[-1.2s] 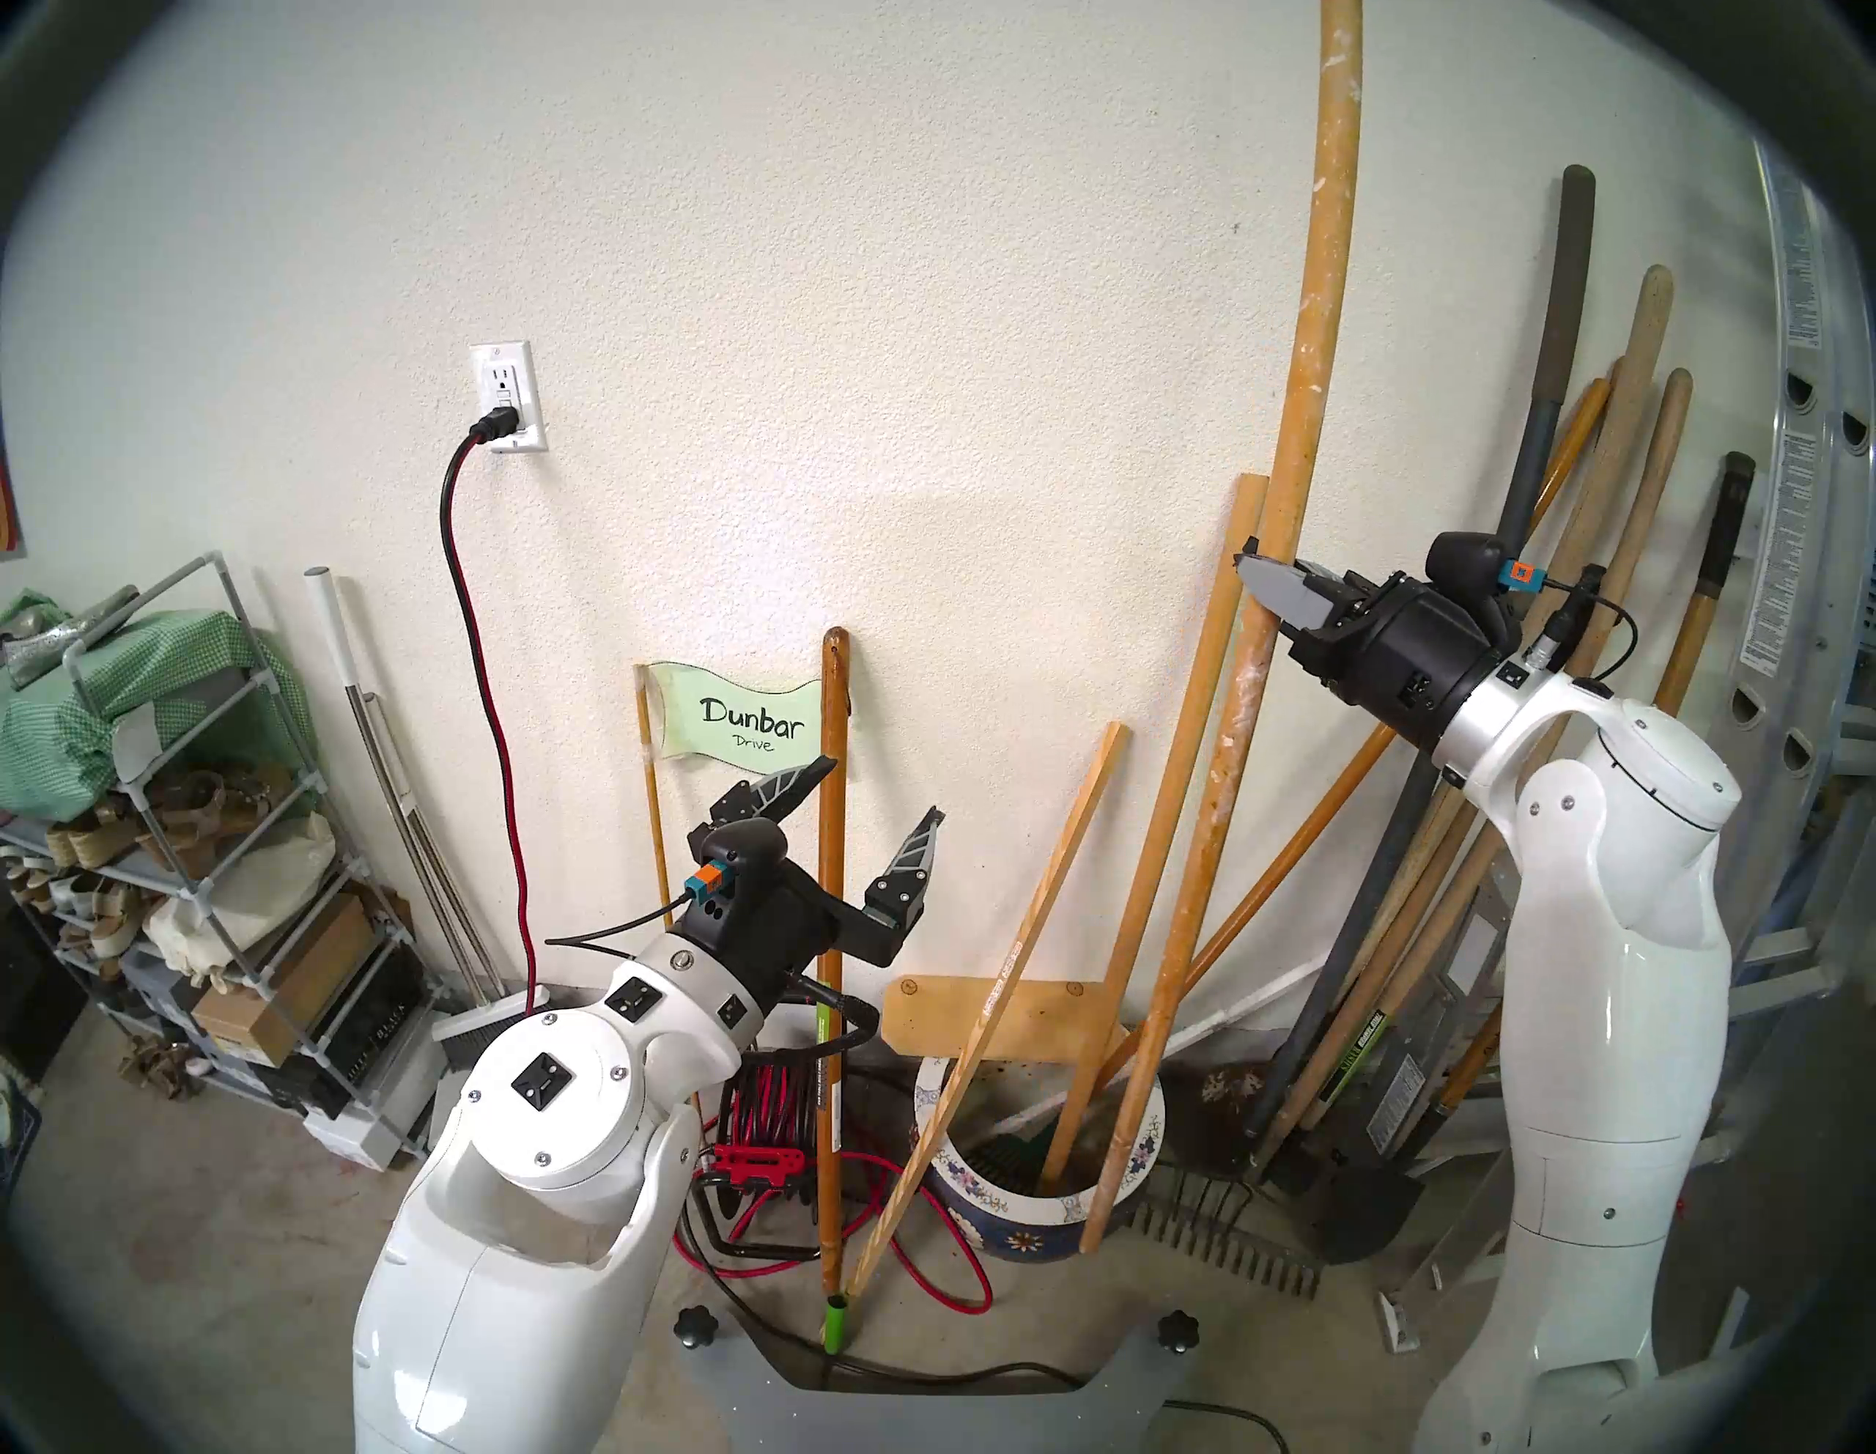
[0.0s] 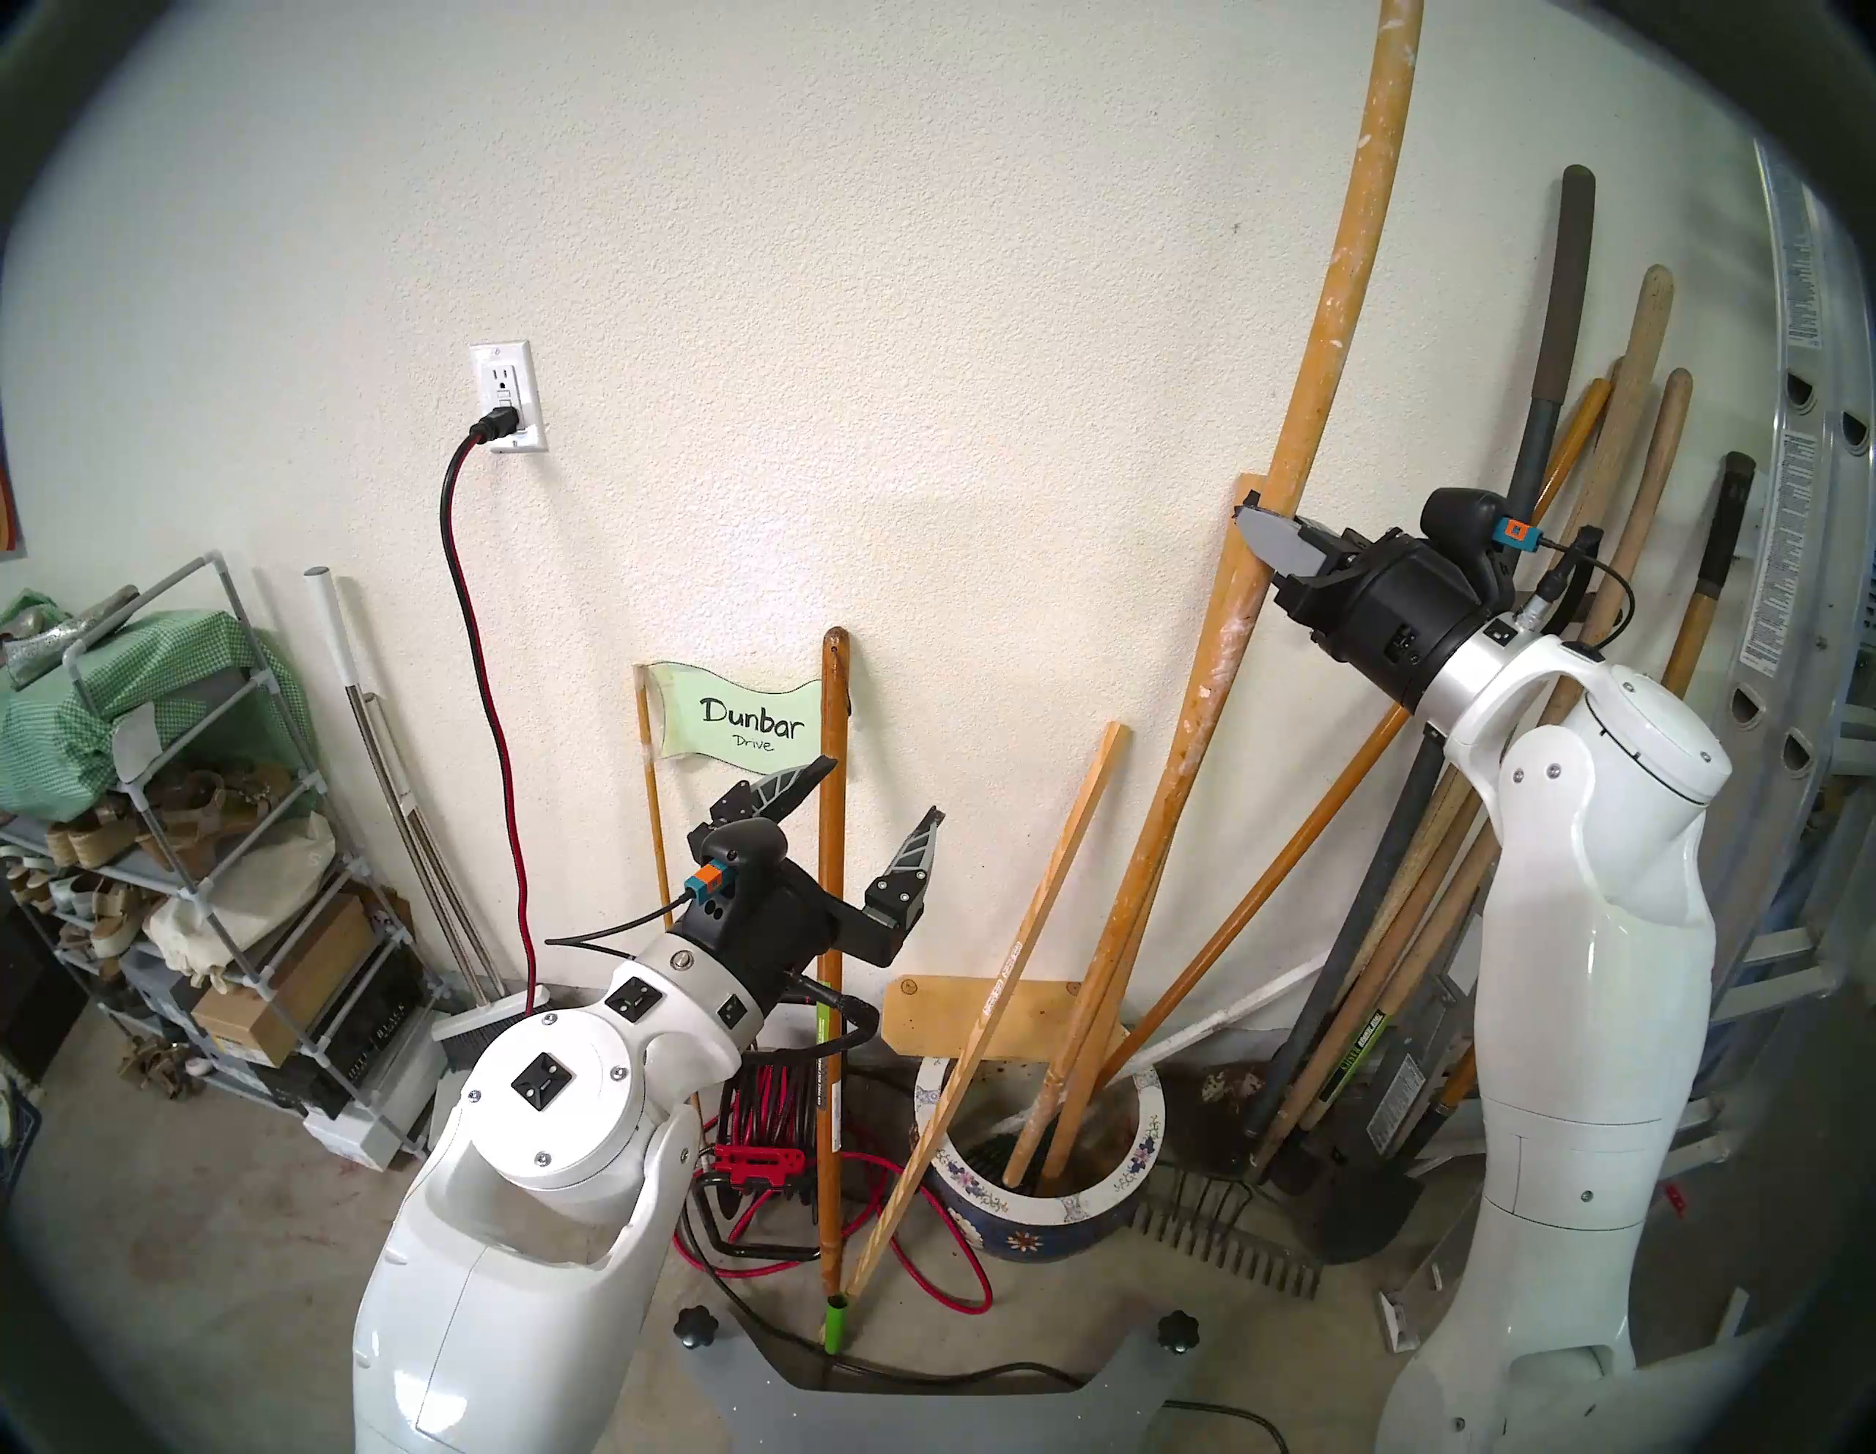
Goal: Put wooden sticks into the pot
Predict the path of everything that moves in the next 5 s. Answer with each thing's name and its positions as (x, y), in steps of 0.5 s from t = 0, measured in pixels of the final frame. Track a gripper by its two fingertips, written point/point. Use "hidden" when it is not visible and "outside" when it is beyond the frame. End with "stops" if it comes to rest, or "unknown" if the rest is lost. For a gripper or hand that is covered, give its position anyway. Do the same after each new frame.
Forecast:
long paint-speckled wooden pole with threaded tip: (1240, 586) (1230, 594) (1228, 602) (1216, 627) (1182, 687) (1146, 739) (1121, 760) (1103, 767) stops
robot's right gripper: (1254, 506)/(1244, 506) (1241, 527)/(1231, 527) (1226, 574)/(1215, 575) (1198, 642)/(1188, 644) (1169, 716)/(1159, 717) (1130, 757)/(1121, 758) (1106, 783)/(1097, 783) (1094, 765)/(1085, 765) (1088, 757)/(1080, 756) (1086, 753)/(1077, 753) (1118, 722)/(1083, 724)

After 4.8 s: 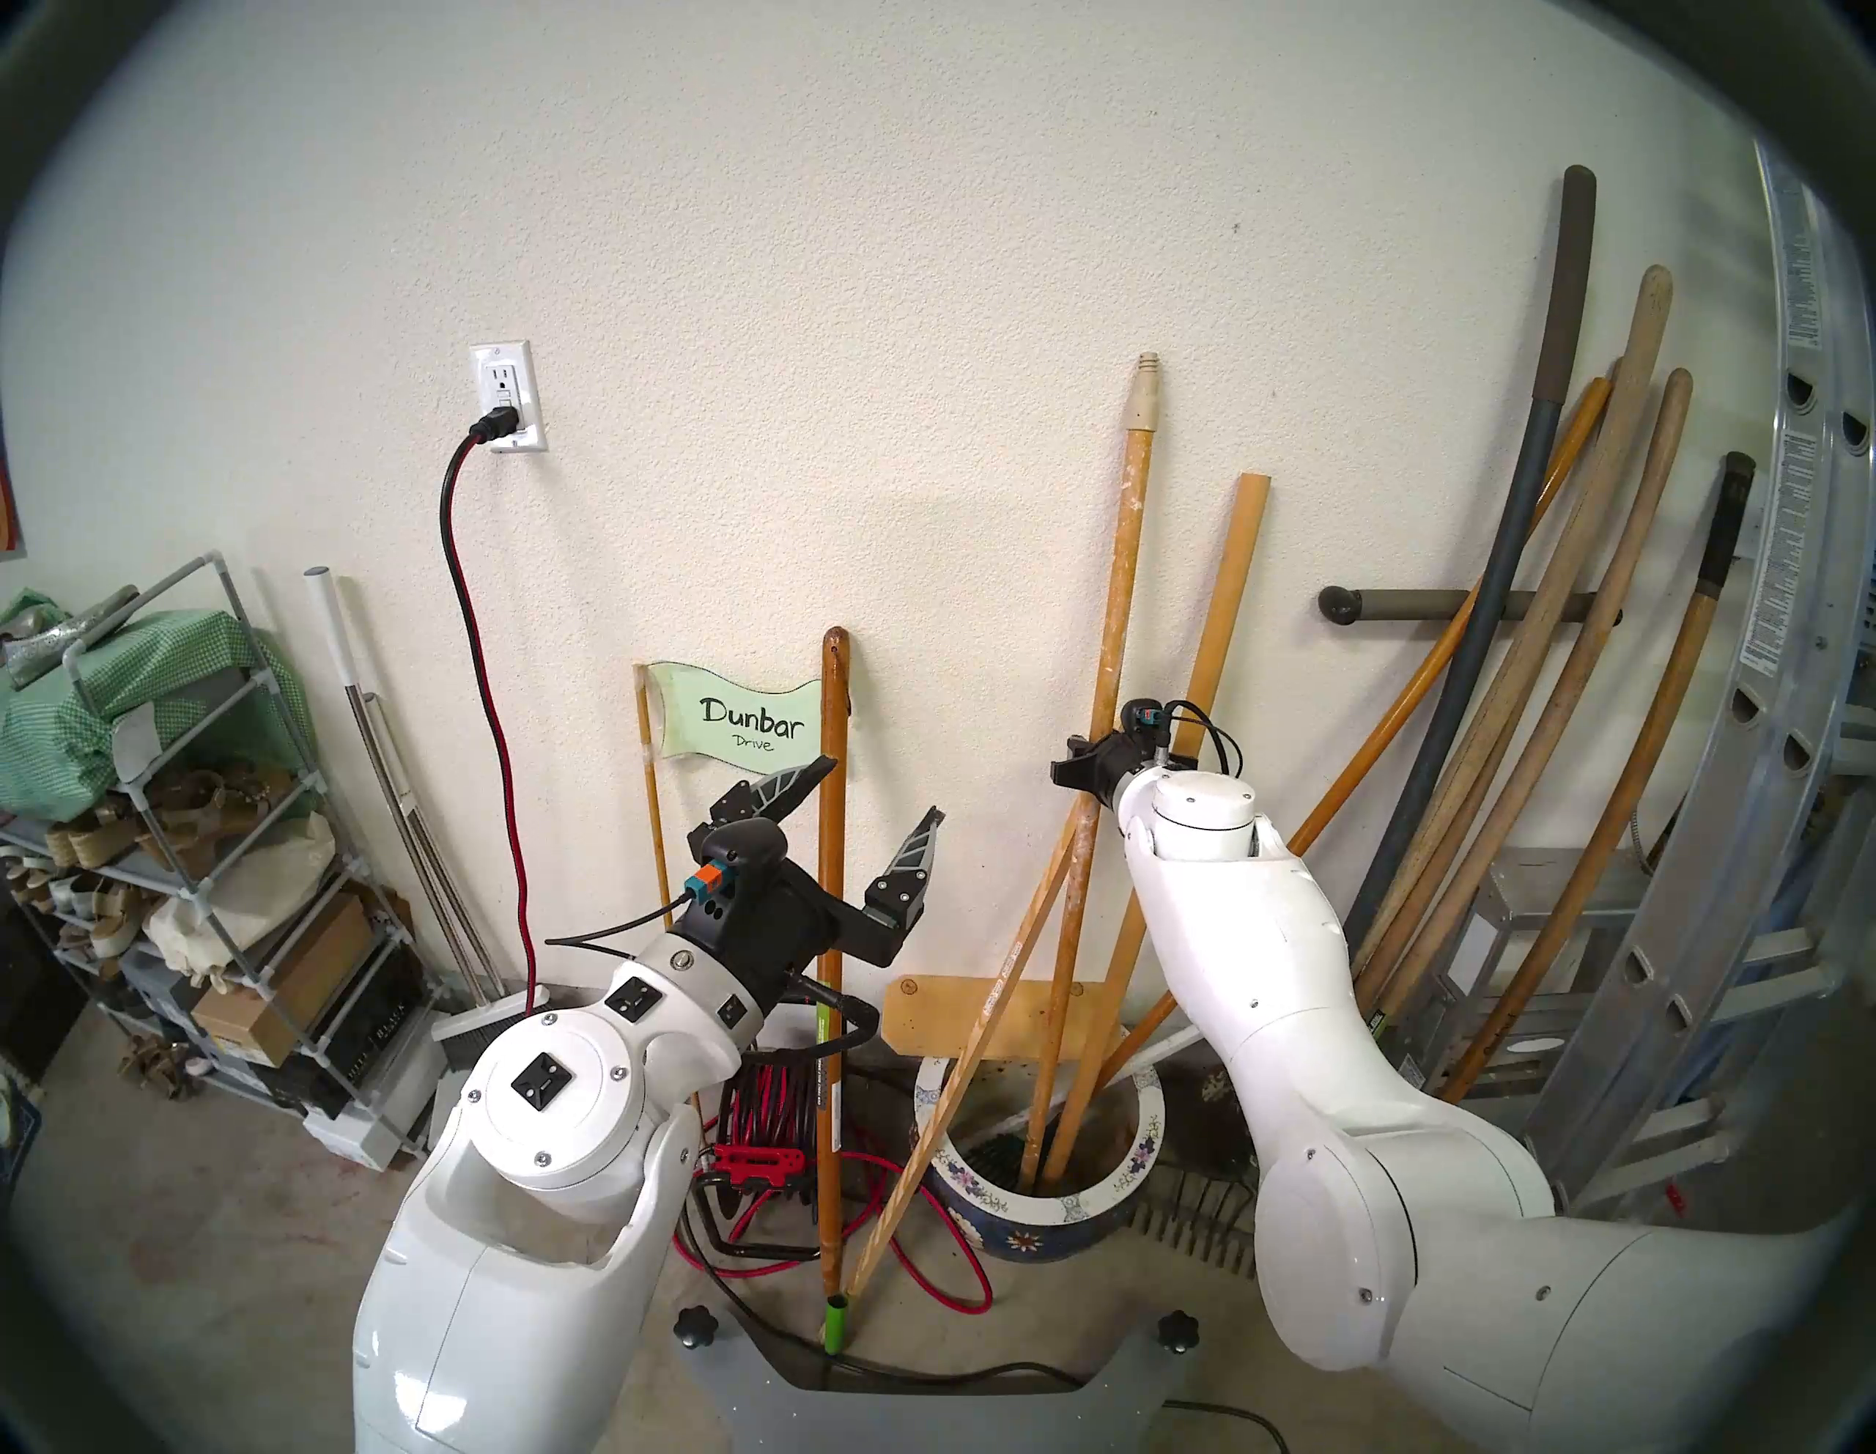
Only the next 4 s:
robot's right gripper: (1101, 735)/(1079, 736) (1140, 725)/(1081, 727) (1166, 693)/(1097, 696) (1198, 713)/(1128, 719) (1223, 736)/(1151, 745) (1235, 778)/(1161, 789) (1251, 809)/(1171, 818) stops

